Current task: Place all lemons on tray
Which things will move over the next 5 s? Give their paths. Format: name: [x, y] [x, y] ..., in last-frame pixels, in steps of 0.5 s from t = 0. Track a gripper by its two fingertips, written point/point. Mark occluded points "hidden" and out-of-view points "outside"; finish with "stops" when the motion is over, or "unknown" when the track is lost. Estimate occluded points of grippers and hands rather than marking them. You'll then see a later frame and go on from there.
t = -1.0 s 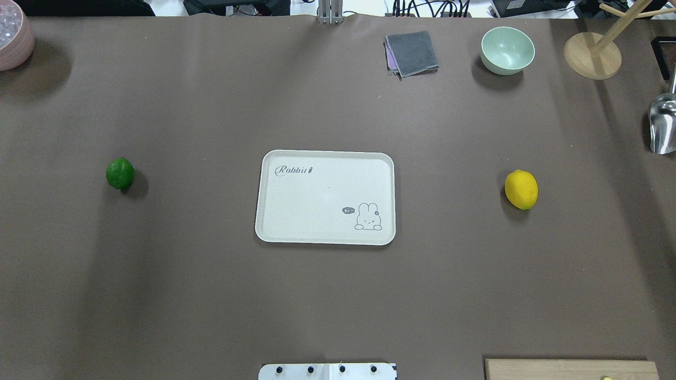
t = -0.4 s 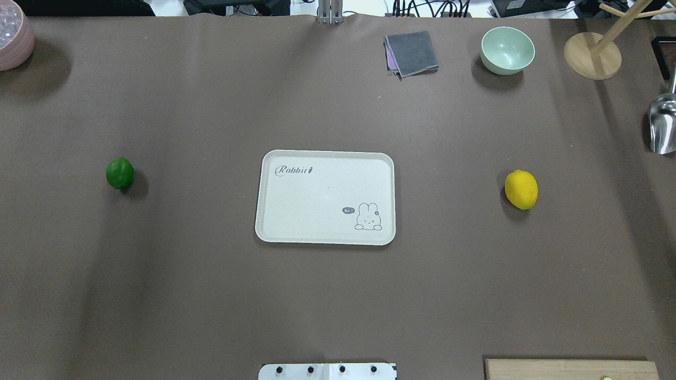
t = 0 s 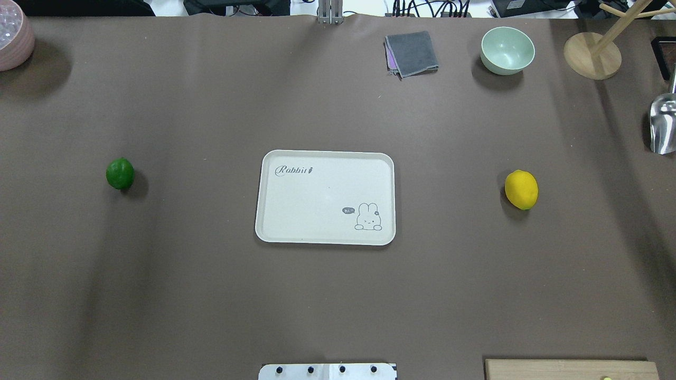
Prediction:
yellow lemon: [521, 190] [521, 190] [521, 190] [521, 190] [521, 190] [521, 190] [512, 183] [478, 162] [420, 162] [385, 174] [373, 182]
green lemon: [120, 173] [120, 173] [120, 173] [120, 173] [120, 173] [120, 173] [120, 173] [121, 172] [122, 168] [147, 154] [219, 164]
robot's left gripper: outside outside outside/[10, 125] [47, 133]/[88, 132] [77, 155]/[115, 152] [94, 161]/[131, 158] [106, 173]/[143, 172] [107, 177]/[142, 176] [118, 175]/[138, 175] [141, 160]/[162, 158] [214, 169]/[235, 168]
robot's right gripper: outside [642, 143]/outside [567, 153]/[606, 153] [523, 171]/[558, 168] [509, 182]/[544, 178] [505, 193]/[539, 189] [503, 189]/[526, 186] [463, 163]/[488, 161] [406, 164]/[431, 162] [372, 178]/[396, 174] [363, 185]/[387, 181]

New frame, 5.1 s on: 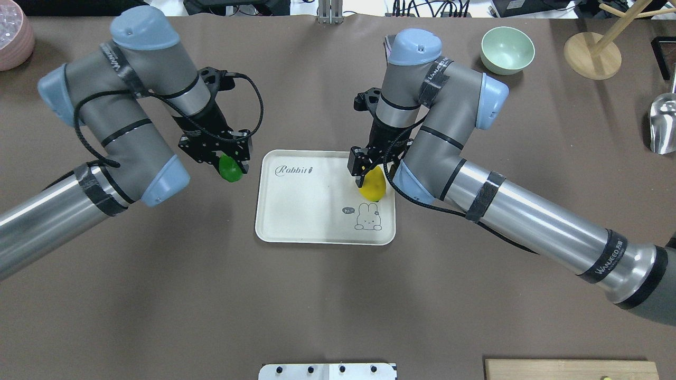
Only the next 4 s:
green lemon: [229, 166] [275, 185] [295, 192] stops
robot's left gripper: [224, 172]/[245, 171] [274, 192]/[294, 191] [288, 197]/[308, 197] [271, 187]/[304, 185] [204, 147]/[243, 143] [87, 104]/[131, 107] outside/[7, 107] outside outside
robot's right gripper: [362, 185]/[389, 180] [368, 165]/[402, 161] [409, 139]/[443, 139] [477, 141]/[508, 139] [554, 160]/[586, 156] [621, 163]/[659, 162] outside outside outside

